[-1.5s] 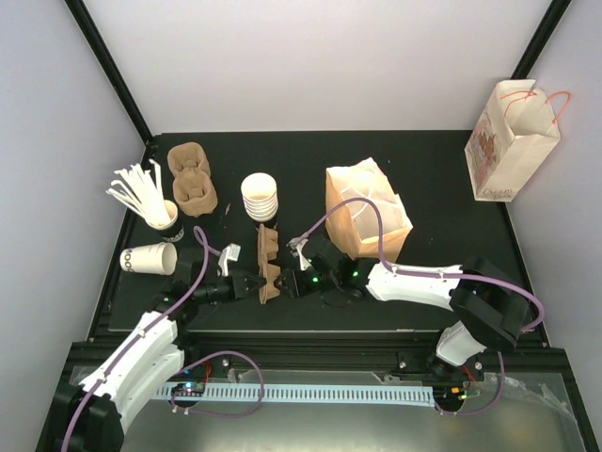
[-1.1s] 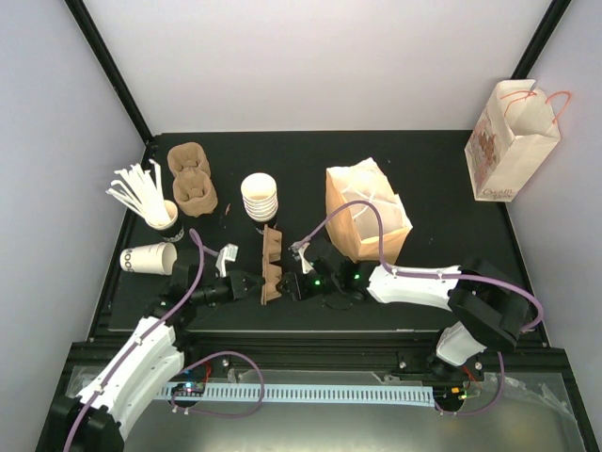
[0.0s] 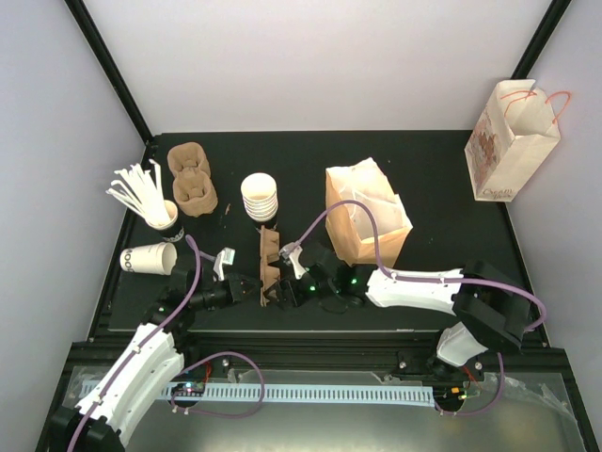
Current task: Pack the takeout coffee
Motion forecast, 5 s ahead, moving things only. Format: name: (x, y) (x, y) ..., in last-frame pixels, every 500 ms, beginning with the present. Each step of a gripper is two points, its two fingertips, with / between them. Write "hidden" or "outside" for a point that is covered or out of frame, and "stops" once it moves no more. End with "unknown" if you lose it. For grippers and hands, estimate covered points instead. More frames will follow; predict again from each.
brown pulp cup carrier: (270, 266) (270, 266) (270, 266) (268, 266) (263, 268) (261, 273) (263, 277) (266, 278) stops
brown pulp cup carrier: (267, 266) (267, 266) (267, 266) (265, 266) (260, 268) (258, 273) (260, 277) (263, 278) stops
left gripper: (262, 282)/(262, 285) (262, 282)/(262, 285) (262, 282)/(262, 285) (260, 281)/(260, 285) (257, 283)/(257, 287) (255, 286)/(255, 291) (254, 289)/(254, 294) stops
right gripper: (264, 297)/(263, 291) (263, 296)/(262, 290) (261, 296)/(260, 289) (267, 293)/(267, 286) (276, 290)/(277, 283) (271, 290)/(272, 284) (261, 286)/(260, 279) (256, 277)/(253, 269) (260, 278)/(257, 270) (264, 280)/(261, 271) (267, 280)/(264, 272)

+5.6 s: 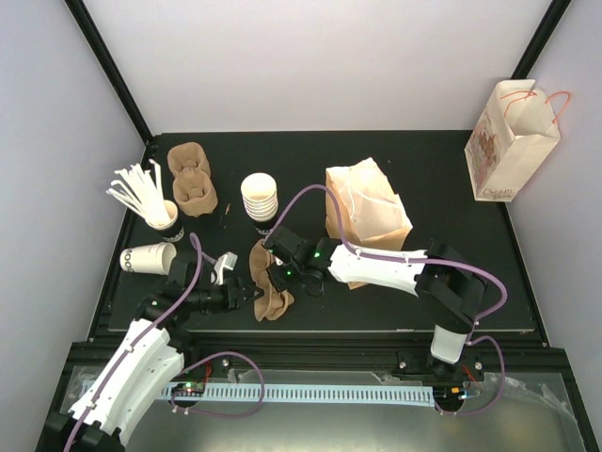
brown pulp cup carrier: (270, 281) (276, 282) (291, 287) (297, 280) (297, 277) (295, 280) (292, 284) (291, 285) (293, 284) (296, 282) (300, 280)
brown pulp cup carrier: (268, 281) (274, 282) (289, 287) (295, 280) (295, 277) (293, 280) (290, 284) (289, 285) (291, 284) (294, 282) (298, 280)
left gripper: (263, 289)/(263, 295) (259, 272)/(260, 278) (262, 263)/(260, 271) (267, 256)/(264, 266) (271, 261)/(270, 268) (272, 264)/(271, 270) (279, 265)/(279, 271) (281, 266)/(281, 271) (278, 266)/(278, 271) (274, 270)/(274, 275) (270, 274)/(270, 279)
right gripper: (270, 282)/(267, 272) (278, 284)/(275, 274) (293, 287)/(288, 277) (297, 284)/(292, 275) (295, 283)/(290, 274) (292, 287)/(287, 278) (288, 291)/(283, 282) (287, 292)/(281, 284) (288, 292)/(283, 283) (292, 289)/(286, 280) (295, 286)/(290, 277)

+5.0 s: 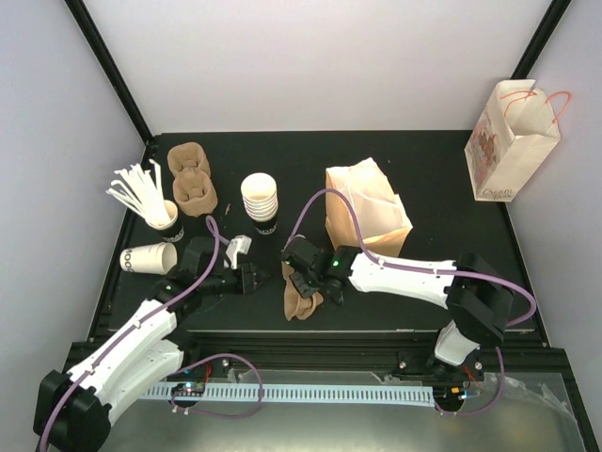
left gripper: (270, 274)/(270, 279) (289, 268)/(289, 273) (292, 267)/(292, 271) (286, 268)/(286, 273) (275, 270)/(275, 275) (263, 272)/(263, 276) (279, 271)/(279, 276) (290, 265)/(290, 270) (286, 270)/(286, 275) (284, 280)/(284, 285) (290, 290)/(290, 295)
right gripper: (295, 286)/(291, 277) (295, 289)/(291, 280) (294, 292)/(290, 282) (294, 291)/(290, 282) (298, 288)/(293, 279) (302, 286)/(297, 276) (303, 285)/(298, 274) (305, 280)/(301, 266) (308, 280)/(303, 266) (309, 282)/(304, 268) (307, 283)/(302, 271)

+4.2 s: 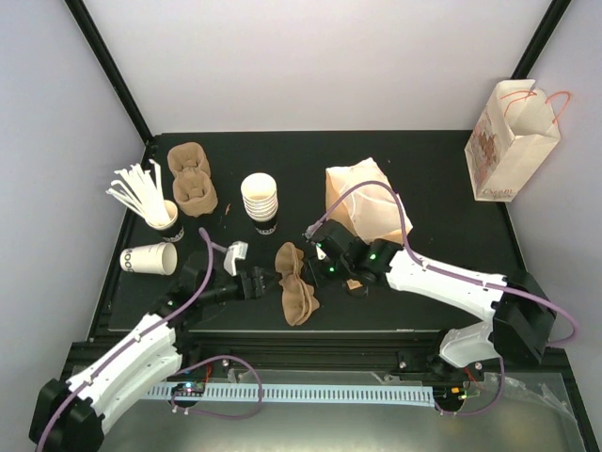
left gripper: (281, 274)/(281, 280) (287, 285)/(287, 290) (292, 295)/(292, 300) (296, 297)/(296, 302) (297, 295)/(297, 299) (298, 293)/(298, 299) (303, 294)/(303, 300) (306, 296)/(306, 301) (302, 297)/(302, 303) (294, 298)/(294, 303) (287, 298)/(287, 303)
right gripper: (309, 282)/(305, 266) (308, 283)/(303, 269) (306, 284)/(302, 272) stops

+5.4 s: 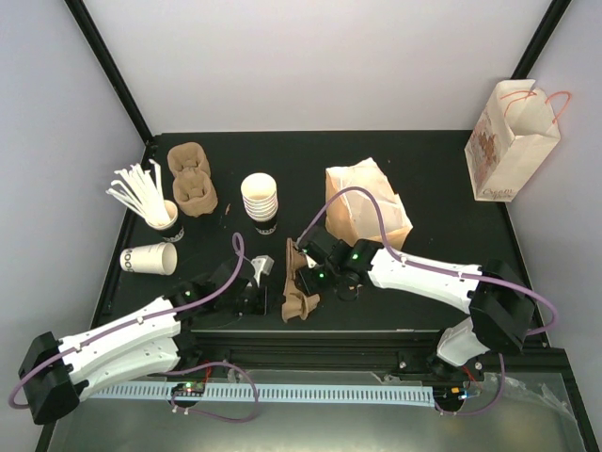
brown pulp cup carrier: (295, 281) (296, 281) (296, 281) (296, 282) (296, 282) (294, 283) (295, 284) (295, 284) (256, 267) (214, 248) (197, 240)
left gripper: (285, 298)/(285, 302) (286, 298)/(286, 303) (287, 299)/(287, 303) (287, 300)/(287, 304) (286, 301)/(286, 305) (284, 301)/(284, 306) (286, 301)/(286, 306) (285, 301)/(285, 306) (270, 278)/(272, 283) (254, 253)/(258, 260) (245, 244)/(249, 253)
right gripper: (298, 285)/(294, 274) (296, 282)/(292, 268) (294, 279)/(289, 262) (291, 276)/(286, 259) (292, 277)/(287, 260) (295, 279)/(291, 262) (301, 285)/(297, 270) (301, 284)/(297, 269) (304, 285)/(300, 270) (307, 285)/(303, 272) (308, 288)/(304, 274)

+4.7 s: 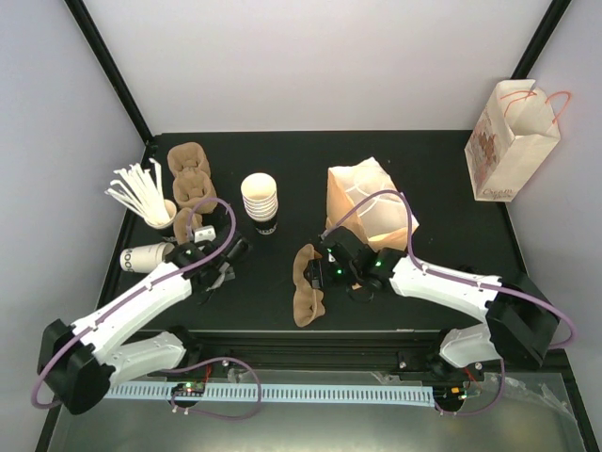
brown pulp cup carrier: (195, 239) (200, 240) (205, 241) stops
left gripper: (246, 241)/(251, 249) (243, 246)/(247, 257) (239, 251)/(243, 266) (244, 258)/(245, 274) (254, 267)/(251, 282) (261, 273)/(255, 288) stops
right gripper: (309, 285)/(305, 272) (307, 290)/(303, 276) (305, 295)/(302, 281) (307, 298)/(303, 284) (310, 301)/(306, 286) (314, 302)/(306, 287) (317, 303)/(299, 286) (320, 304)/(298, 290) (321, 306)/(303, 298) (323, 308)/(308, 305) (322, 307)/(308, 305)

